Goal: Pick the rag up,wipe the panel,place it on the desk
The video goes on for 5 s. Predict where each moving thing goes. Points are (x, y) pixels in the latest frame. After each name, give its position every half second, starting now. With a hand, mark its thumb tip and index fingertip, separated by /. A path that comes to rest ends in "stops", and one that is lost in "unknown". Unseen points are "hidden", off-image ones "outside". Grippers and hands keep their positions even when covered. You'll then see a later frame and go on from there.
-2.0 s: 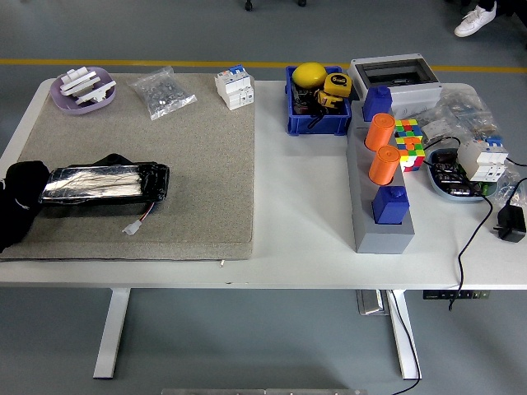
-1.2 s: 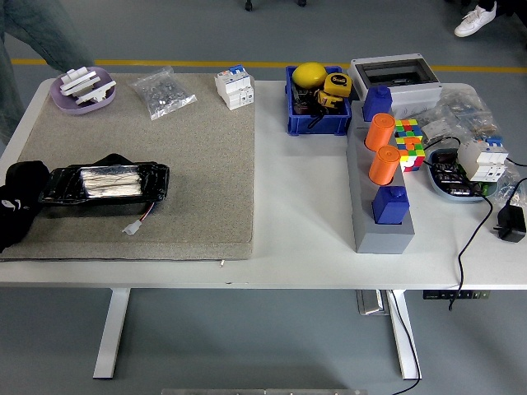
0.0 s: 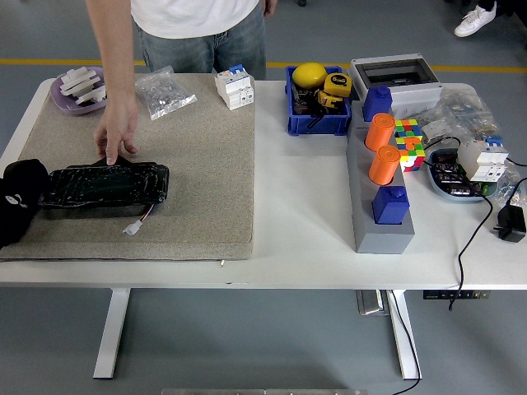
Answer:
black rag: (14, 202) (13, 201) (8, 195) (14, 188) (26, 188) (43, 186) (72, 185) (106, 185) (133, 184) (121, 184) (82, 190)
left hand (white robot hand): (14, 199)/(12, 179) (15, 198)/(12, 178) (10, 193)/(9, 172) (18, 184)/(17, 163) (32, 183)/(32, 160) (49, 182)/(49, 158) (78, 180)/(78, 157) (114, 183)/(115, 160) (141, 184)/(144, 161) (128, 184)/(130, 160) (89, 190)/(89, 164)

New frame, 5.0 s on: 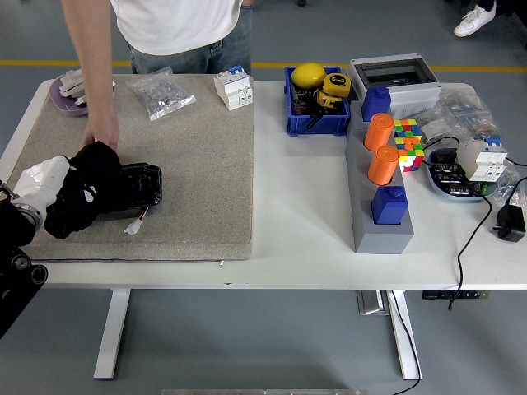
black rag: (82, 190) (51, 195) (26, 202) (33, 197) (79, 191) (117, 189) (135, 188) (105, 188) (68, 193) (37, 199) (34, 197)
left hand (white robot hand): (89, 190)/(89, 164) (58, 195)/(57, 168) (33, 202)/(31, 174) (39, 197)/(38, 170) (87, 191)/(87, 166) (123, 190)/(126, 166) (141, 190)/(144, 166) (111, 189)/(112, 163) (76, 193)/(75, 166) (44, 199)/(40, 172) (42, 197)/(40, 170)

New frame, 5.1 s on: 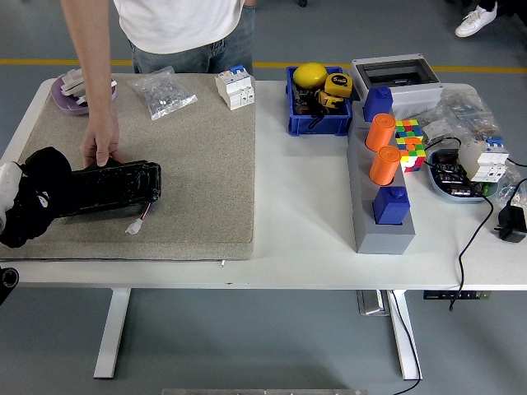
black rag: (35, 197) (73, 189) (109, 186) (136, 186) (121, 185) (85, 188) (46, 193) (18, 195) (3, 188) (4, 190) (10, 200)
left hand (white robot hand): (44, 197)/(41, 170) (81, 188)/(80, 163) (116, 187)/(116, 162) (142, 187)/(144, 163) (128, 187)/(129, 161) (93, 188)/(91, 162) (54, 193)/(51, 166) (23, 195)/(21, 170) outside outside (13, 202)/(11, 179)

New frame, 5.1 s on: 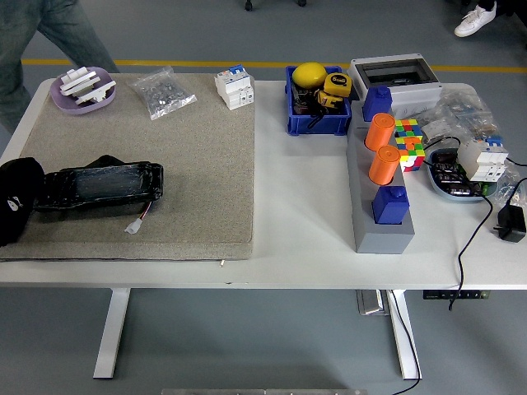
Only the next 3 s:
left hand (white robot hand): (13, 202)/(11, 179) (13, 203)/(9, 182) (7, 199)/(3, 179) (6, 168)/(0, 178) outside outside outside

